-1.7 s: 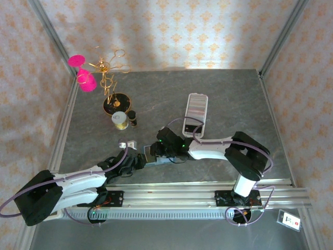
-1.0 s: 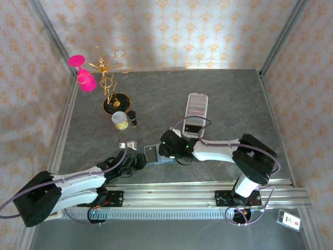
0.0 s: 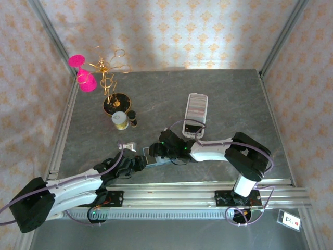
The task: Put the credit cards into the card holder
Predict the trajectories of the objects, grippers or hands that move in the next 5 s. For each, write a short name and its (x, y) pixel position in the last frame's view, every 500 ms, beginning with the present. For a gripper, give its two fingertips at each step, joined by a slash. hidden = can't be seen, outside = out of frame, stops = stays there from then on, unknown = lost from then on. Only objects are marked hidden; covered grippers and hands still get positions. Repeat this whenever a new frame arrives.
robot's left gripper: (142, 160)/(146, 159) (142, 161)/(145, 160) (139, 159)/(143, 158) (131, 158)/(136, 156) (140, 155)/(144, 154) (148, 157)/(151, 157) (147, 158)/(149, 157) stops
robot's right gripper: (151, 151)/(161, 153) (147, 152)/(155, 154) (143, 151)/(150, 154) (135, 146)/(143, 148) (164, 113)/(174, 106) (189, 127)/(194, 114) (191, 128)/(193, 116) (192, 127)/(193, 116) (193, 125)/(194, 118) (194, 122)/(194, 117) (193, 122)/(194, 112)

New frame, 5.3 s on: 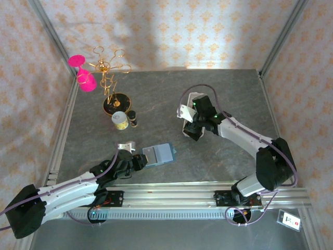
robot's right gripper: (187, 125)/(192, 111) (186, 124)/(196, 114) (187, 132)/(199, 121) (186, 138)/(197, 126) (188, 139)/(197, 127) (189, 140)/(197, 130) (191, 140)/(196, 133) (194, 136)/(195, 135) (194, 136)/(195, 134) (192, 136)/(194, 133) (193, 133)/(193, 132)

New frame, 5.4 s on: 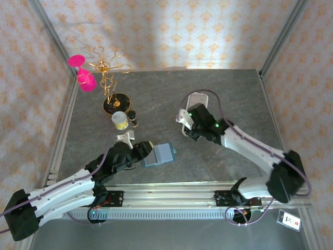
black credit card: hidden (187, 131) (182, 127) (180, 128) (178, 129) (171, 128) (162, 130) (163, 140) (163, 142) (162, 144) (160, 146)
robot's left gripper: (148, 146)/(152, 144) (155, 131)/(156, 126) (167, 130)/(167, 126) (171, 132)/(172, 129) (173, 130)/(173, 130) (165, 129)/(165, 129) (154, 132)/(154, 132) (159, 143)/(159, 144) (158, 144)/(158, 144) (141, 133)/(154, 143) (136, 154)/(147, 152)
robot's right gripper: (190, 125)/(190, 125) (191, 132)/(191, 132) (186, 128)/(186, 128) (183, 129)/(183, 129) (183, 130)/(183, 130) (180, 139)/(185, 122) (176, 142)/(180, 126) (168, 144)/(169, 134) (168, 141)/(168, 141) (173, 147)/(173, 147) (163, 146)/(163, 146)

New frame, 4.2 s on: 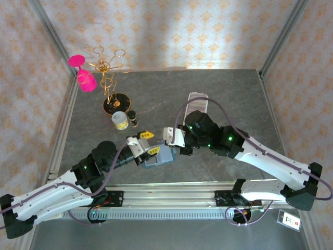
black credit card: (163, 142) (161, 145) (159, 147) (159, 147) (158, 147) (158, 148) (158, 151) (157, 153) (155, 155) (152, 156) (150, 156)
robot's left gripper: (154, 135)/(159, 146) (135, 140)/(147, 142) (137, 158)/(145, 156) (137, 161)/(144, 159) (138, 160)/(144, 159) (140, 161)/(144, 160) stops
robot's right gripper: (168, 142)/(168, 142) (169, 147)/(169, 147) (162, 146)/(162, 146) (161, 146)/(161, 146) (161, 146)/(161, 146) (162, 146)/(162, 146) (163, 150)/(163, 150) (161, 153)/(161, 153) (160, 154)/(160, 154) (157, 154)/(158, 154) (153, 153)/(157, 153)

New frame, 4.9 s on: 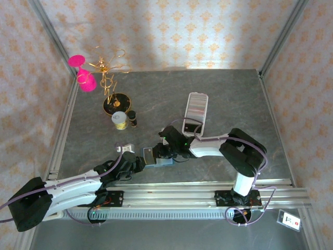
robot's right gripper: (153, 154)/(156, 154) (156, 153)/(158, 153) (155, 155)/(155, 155) (161, 147)/(162, 147) (167, 153)/(170, 153) (167, 157)/(172, 157) (164, 156)/(169, 156) (159, 156)/(164, 156) (151, 157)/(156, 157) (147, 156)/(151, 157) (140, 149)/(145, 149)

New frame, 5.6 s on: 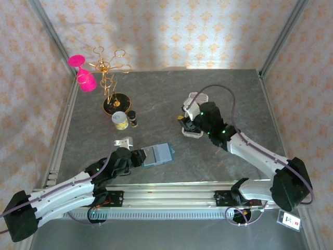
black credit card: (193, 128) (193, 128) (193, 128) (191, 128) (191, 128) (191, 128) (191, 127) (191, 127) (191, 127) (189, 122) (186, 115)
robot's right gripper: (180, 117)/(189, 108) (195, 124)/(200, 112) (194, 124)/(197, 112) (192, 124)/(195, 110) (192, 126)/(195, 109) (190, 128)/(192, 111) (191, 125)/(192, 114) (192, 123)/(193, 118) (193, 120)/(193, 120) (191, 119)/(191, 119) (182, 122)/(182, 122)

